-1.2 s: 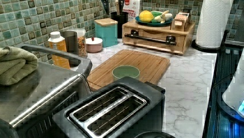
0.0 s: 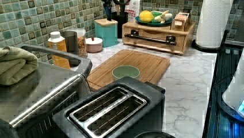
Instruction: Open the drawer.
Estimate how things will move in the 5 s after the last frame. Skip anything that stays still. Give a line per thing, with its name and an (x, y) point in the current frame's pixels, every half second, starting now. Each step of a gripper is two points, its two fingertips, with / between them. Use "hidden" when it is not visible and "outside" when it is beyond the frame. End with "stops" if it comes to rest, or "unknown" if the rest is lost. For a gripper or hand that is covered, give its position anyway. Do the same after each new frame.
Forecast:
wooden drawer with black handle: (157, 35) (157, 35) (157, 35) (157, 35) (157, 35) (157, 35) (157, 35) (157, 35) (157, 35) (155, 37) (150, 41)
black robot gripper: (109, 20)/(122, 14) (122, 27)/(132, 20) (132, 28)/(140, 22) (135, 27)/(143, 21) (138, 30)/(145, 24) (140, 38)/(146, 31) (141, 45)/(148, 38) (142, 49)/(149, 42) (143, 54)/(150, 47) (139, 54)/(148, 48) (132, 59)/(143, 53)

